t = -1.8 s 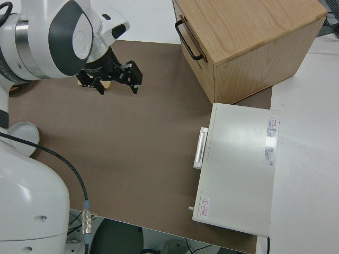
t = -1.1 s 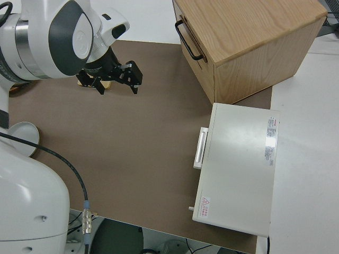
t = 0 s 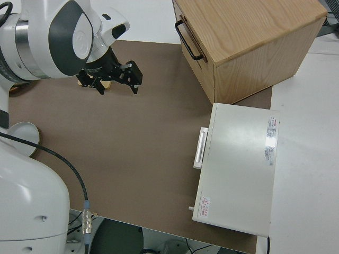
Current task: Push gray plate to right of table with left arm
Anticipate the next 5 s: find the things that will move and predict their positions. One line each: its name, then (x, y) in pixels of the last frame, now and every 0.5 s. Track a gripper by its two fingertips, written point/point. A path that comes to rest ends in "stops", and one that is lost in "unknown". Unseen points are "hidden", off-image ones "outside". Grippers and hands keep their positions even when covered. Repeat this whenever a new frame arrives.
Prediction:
left black gripper: (18, 75)/(40, 71) (5, 92)/(16, 88) (0, 113)/(5, 106) (0, 127)/(5, 118) (1, 137)/(6, 126) (2, 141)/(7, 132) (4, 143)/(9, 135) (6, 144)/(11, 139) stops

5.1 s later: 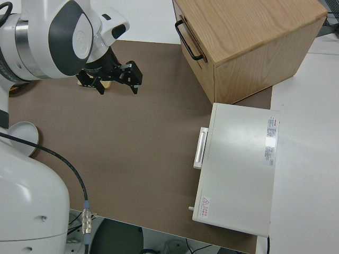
gray plate: (21, 140) (25, 139) (40, 140) (56, 140) (73, 140) (92, 139) (106, 139) (120, 139) (128, 140) (132, 141) (137, 141)
left black gripper: (7, 142)/(10, 139) (8, 141)/(11, 139) (23, 142)/(25, 140) (39, 144)/(41, 141) (55, 145)/(58, 143) (74, 146)/(76, 143) (88, 146)/(90, 144) (101, 147)/(103, 145) (106, 147)/(111, 144) (106, 144)/(116, 140) (105, 142)/(121, 136)

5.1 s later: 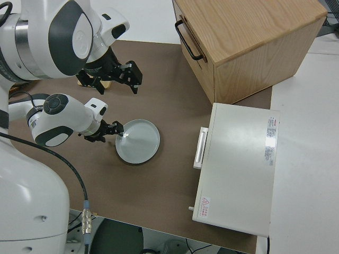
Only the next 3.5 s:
left black gripper: (105, 142)/(122, 135) (73, 122)/(93, 117) (41, 103)/(64, 98) (32, 87)/(56, 82) (27, 72)/(50, 67) (25, 68)/(49, 63) stops

